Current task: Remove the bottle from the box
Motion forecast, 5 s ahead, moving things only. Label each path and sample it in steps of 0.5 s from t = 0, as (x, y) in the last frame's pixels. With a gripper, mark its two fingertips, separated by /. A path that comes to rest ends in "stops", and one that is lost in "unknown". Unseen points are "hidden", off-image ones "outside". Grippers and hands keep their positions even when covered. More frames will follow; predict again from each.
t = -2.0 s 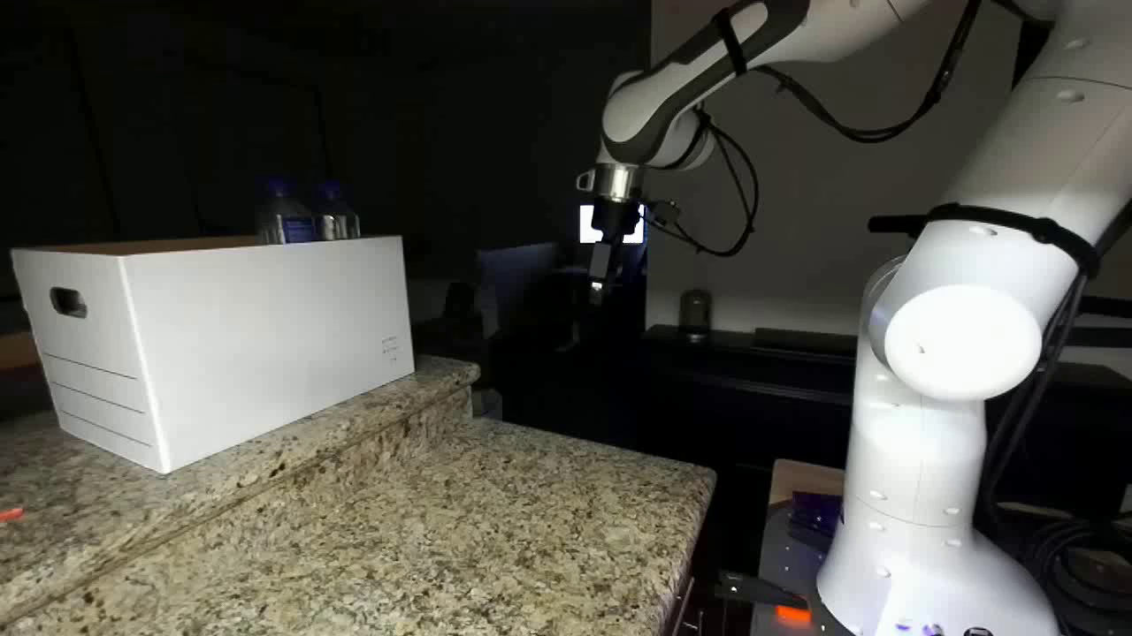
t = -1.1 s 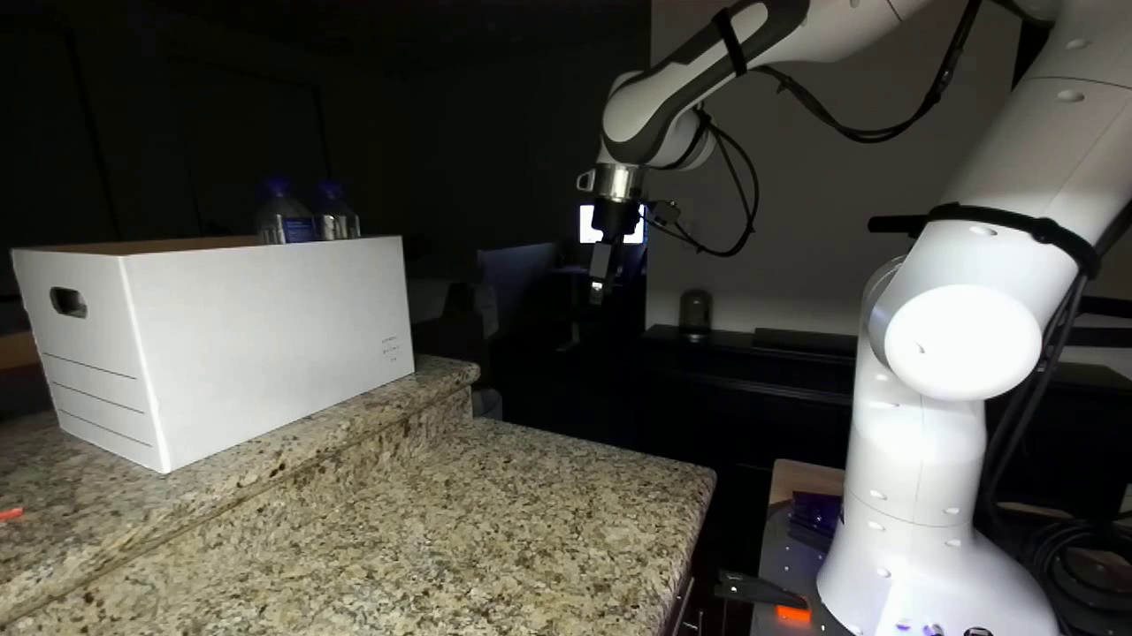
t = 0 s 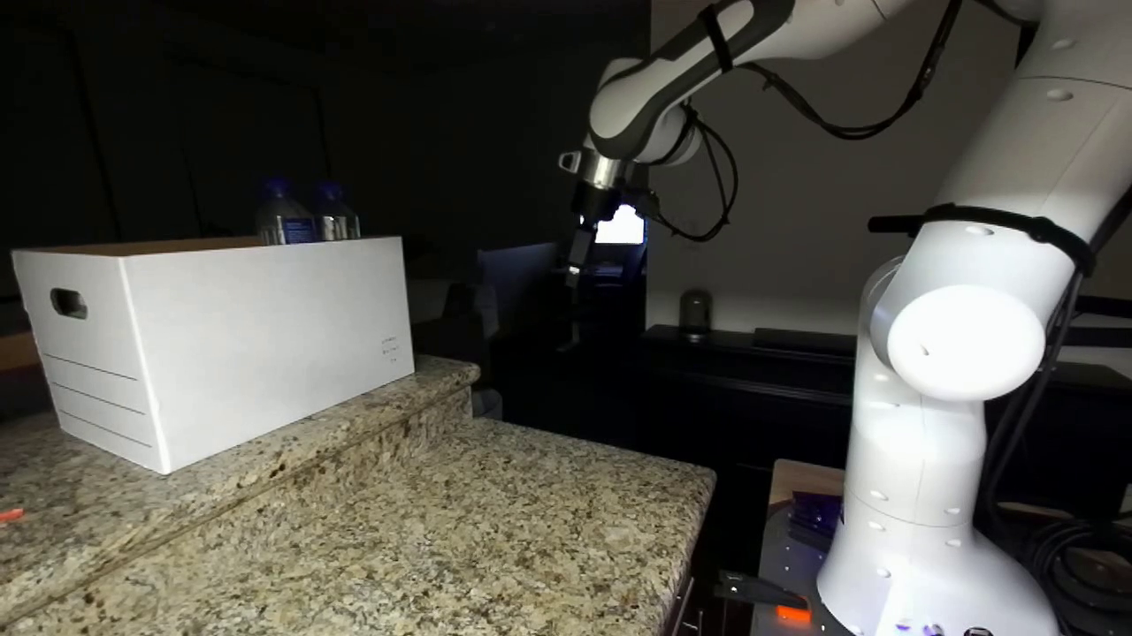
gripper: (578, 273)/(570, 287) (481, 251)/(476, 260) (456, 190)/(450, 198) (396, 153)/(386, 158) (344, 157)/(330, 165) (343, 177)/(328, 185) (353, 213)/(326, 224) (362, 169)/(327, 182) (360, 171)/(324, 180) (352, 185)/(317, 190) (335, 194)/(317, 196)

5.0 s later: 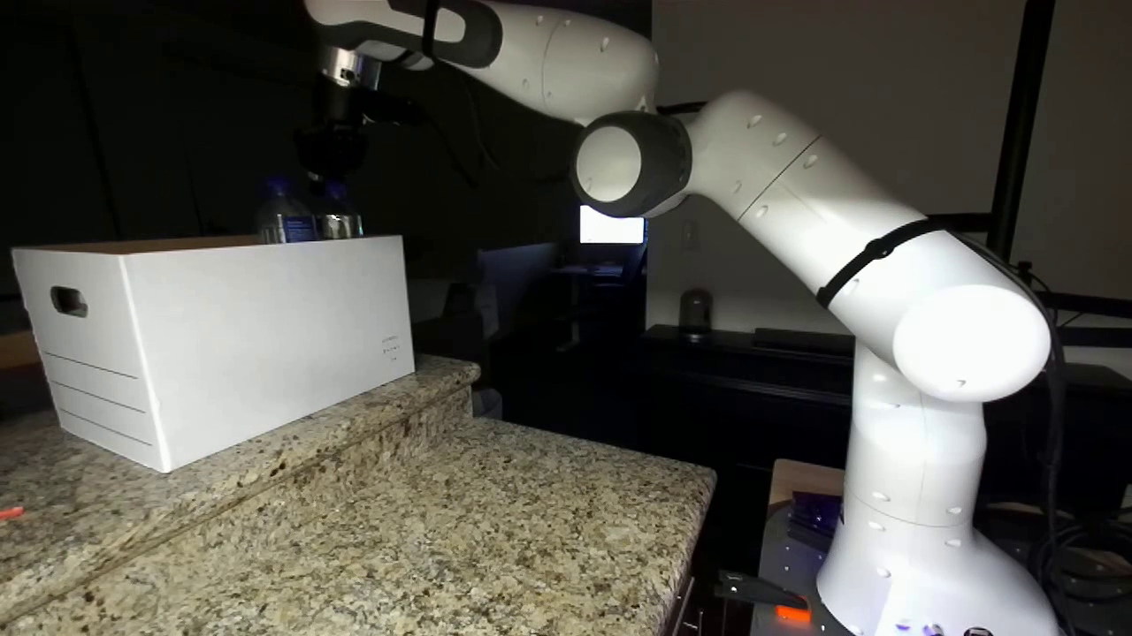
clear water bottle with blue cap: (341, 244) (343, 244) (340, 244) (338, 244) (338, 244) (338, 244) (338, 244) (338, 244) (336, 244) (329, 233) (329, 204)
gripper: (335, 194)/(317, 196) (335, 195)/(322, 196) (330, 194)/(316, 195) (310, 171)/(307, 171) (338, 165)/(320, 167) (360, 177)/(325, 181) (359, 192)/(324, 196) (345, 200)/(328, 202) (338, 200)/(325, 202) (325, 192)/(312, 195) (327, 162)/(314, 165)

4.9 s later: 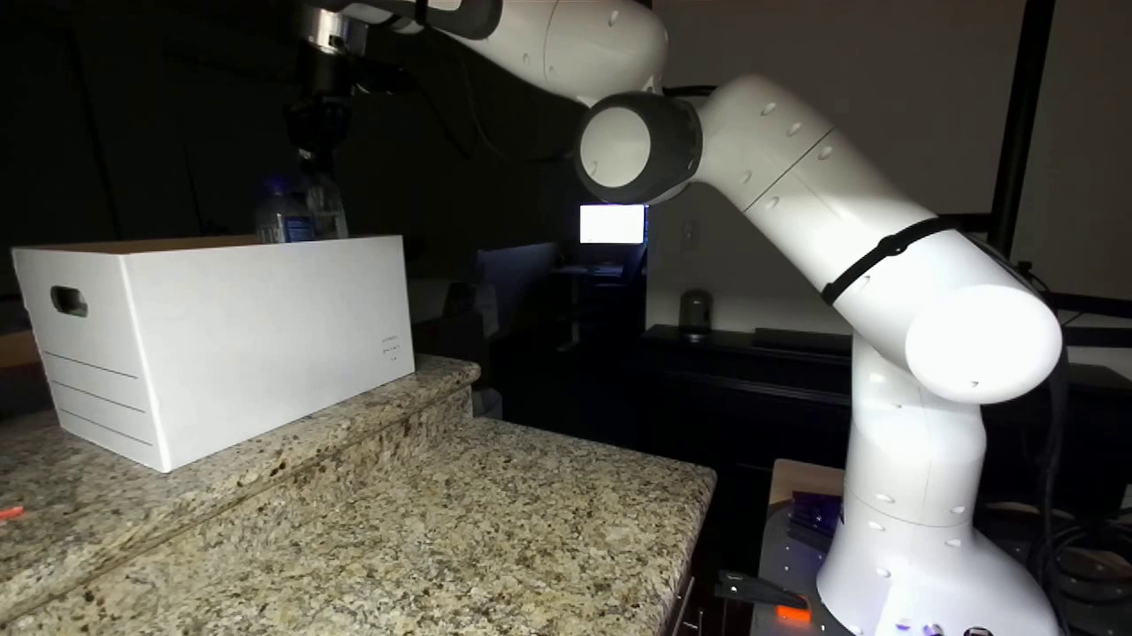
clear water bottle with blue cap: (327, 212) (334, 182) (340, 153) (354, 123) (355, 117) (327, 138) (315, 168) (290, 190) (248, 207) (180, 180) (141, 194)
gripper: (323, 172)/(310, 175) (334, 138)/(321, 140) (339, 105)/(326, 108) (359, 71)/(346, 71) (357, 62)/(345, 62) (325, 82)/(315, 80) (319, 122)/(311, 117) (297, 142)/(293, 134) (240, 148)/(243, 139) (165, 111)/(180, 102) (117, 104)/(141, 95)

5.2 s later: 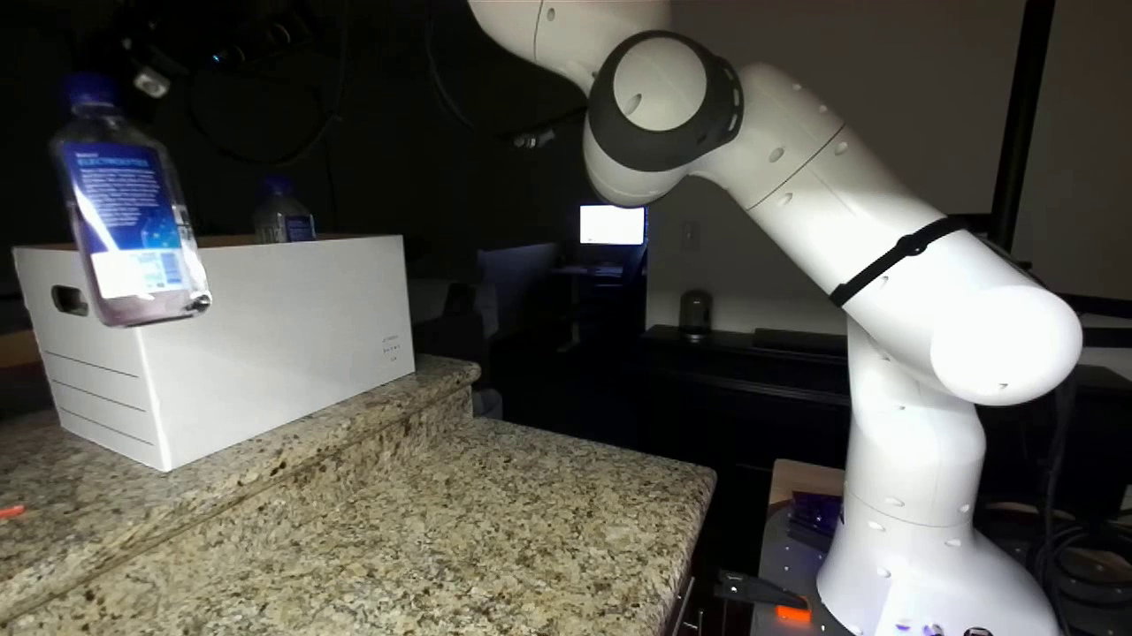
clear water bottle with blue cap: (131, 208) (140, 231) hidden hidden hidden hidden hidden hidden hidden hidden hidden
gripper: (107, 132)/(131, 122) (110, 144)/(133, 135) (78, 209)/(105, 201) outside outside outside outside outside outside outside outside/(12, 145)

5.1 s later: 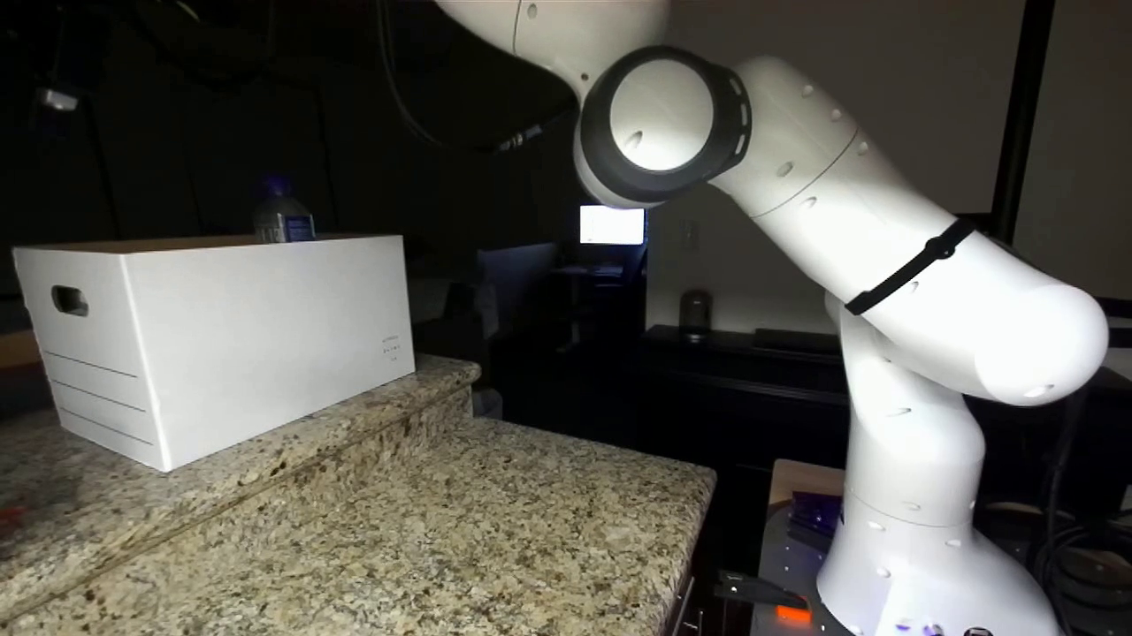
gripper: outside/(38, 134) (190, 91)/(209, 104) (272, 105)/(276, 108) (286, 149)/(278, 142) (285, 207)/(275, 208) (286, 170)/(275, 178) (275, 140)/(262, 155) (278, 156)/(262, 171) (276, 174)/(257, 187) (273, 191)/(262, 196) (269, 198)/(262, 201)

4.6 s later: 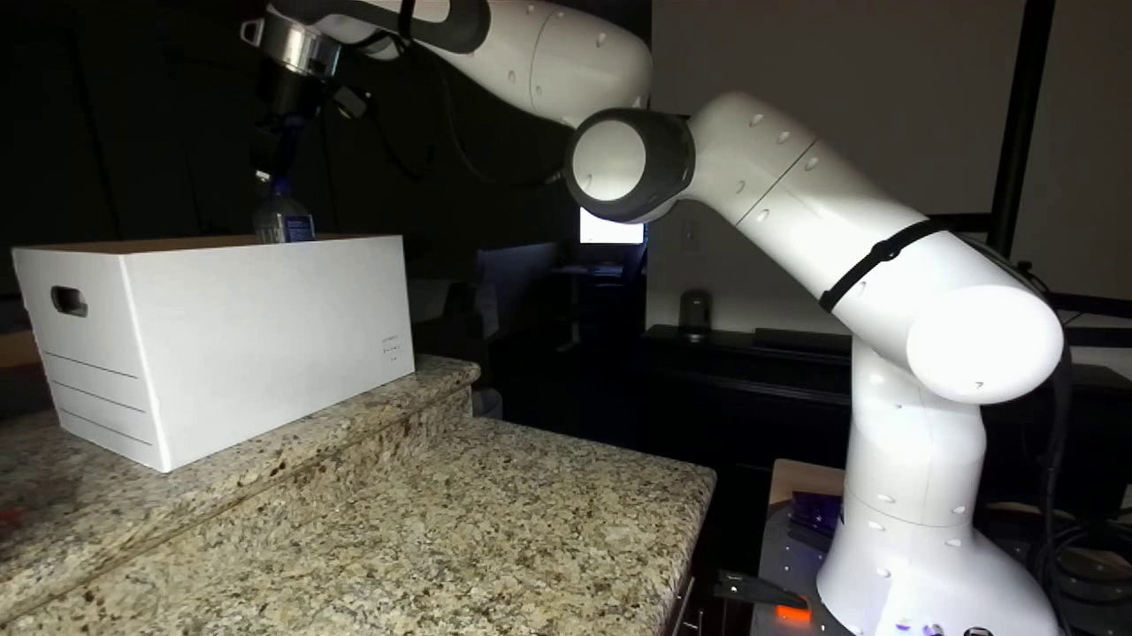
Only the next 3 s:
clear water bottle with blue cap: (287, 247) (302, 248) (315, 249) hidden hidden hidden hidden
gripper: (274, 193)/(262, 198) (268, 199)/(262, 201) (264, 201)/(263, 201) (268, 194)/(258, 197) (282, 183)/(261, 187) (297, 177)/(272, 164) (369, 128)/(329, 103)

